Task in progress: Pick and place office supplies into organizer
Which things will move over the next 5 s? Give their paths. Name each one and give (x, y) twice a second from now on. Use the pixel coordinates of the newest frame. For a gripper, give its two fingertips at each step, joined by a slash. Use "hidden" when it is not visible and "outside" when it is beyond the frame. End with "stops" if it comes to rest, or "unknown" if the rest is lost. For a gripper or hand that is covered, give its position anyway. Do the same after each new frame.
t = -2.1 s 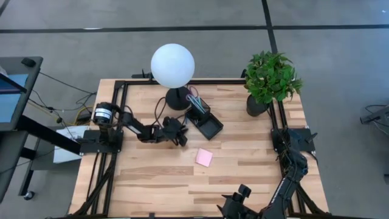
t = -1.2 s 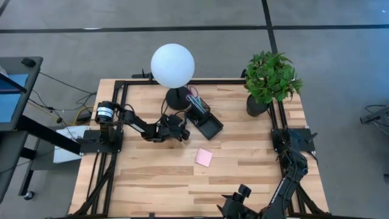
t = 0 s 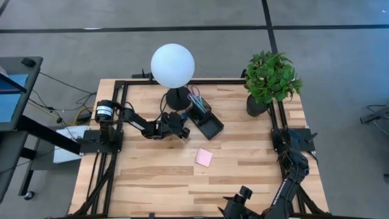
robot's left gripper: (185, 121)/(185, 121) (186, 126)/(186, 126) (188, 123)/(188, 124) (186, 116)/(190, 122) (184, 114)/(188, 120) (183, 118)/(187, 124) (184, 121)/(188, 127) (182, 115)/(187, 122) (180, 110)/(185, 117) (182, 109)/(186, 116) (179, 109)/(184, 116)

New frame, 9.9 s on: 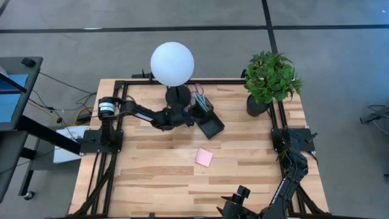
robot's left gripper: (180, 111)/(189, 113) (175, 112)/(183, 114) (179, 114)/(180, 115) (186, 118)/(187, 119) (195, 118)/(195, 118) (192, 121)/(194, 127) (190, 119)/(192, 128) (190, 119)/(192, 127) (187, 114)/(193, 120) (185, 114)/(190, 118) (186, 114)/(189, 116)

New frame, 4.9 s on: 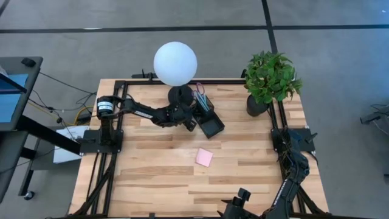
robot's left gripper: (186, 114)/(189, 116) (188, 116)/(188, 116) (188, 117)/(188, 117) (184, 115)/(188, 117) (187, 113)/(192, 116) (184, 111)/(189, 113) (195, 114)/(197, 115) (199, 116)/(199, 116) (202, 109)/(203, 109) (205, 109)/(206, 109) (207, 107)/(210, 111)

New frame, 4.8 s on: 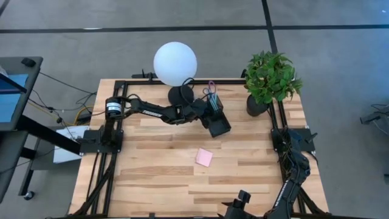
robot's left gripper: (208, 108)/(209, 110) (210, 114)/(213, 118) (191, 133)/(194, 137) (191, 145)/(194, 148) (192, 151)/(195, 154) (195, 153)/(198, 157) (194, 155)/(197, 158) (196, 155)/(199, 158) (197, 155)/(200, 158) (202, 155)/(202, 155) (206, 152)/(206, 152)

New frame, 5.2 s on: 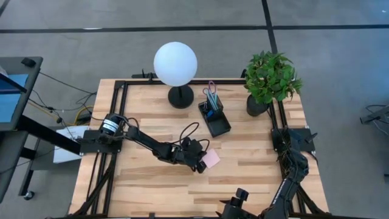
pink sticky note pad: (210, 159) (210, 159) (210, 160) (209, 161) (209, 162) (209, 162) (208, 163) (208, 164) (207, 167) (206, 169) (205, 172)
robot's right gripper: (216, 211)/(220, 201) (212, 201)/(215, 192) (212, 176)/(216, 169) (233, 152)/(238, 146) (222, 161)/(226, 156) (212, 166)/(215, 160) (212, 160)/(216, 154) (212, 161)/(214, 155) (211, 162)/(214, 156) (205, 162)/(206, 159) (204, 163)/(205, 162)

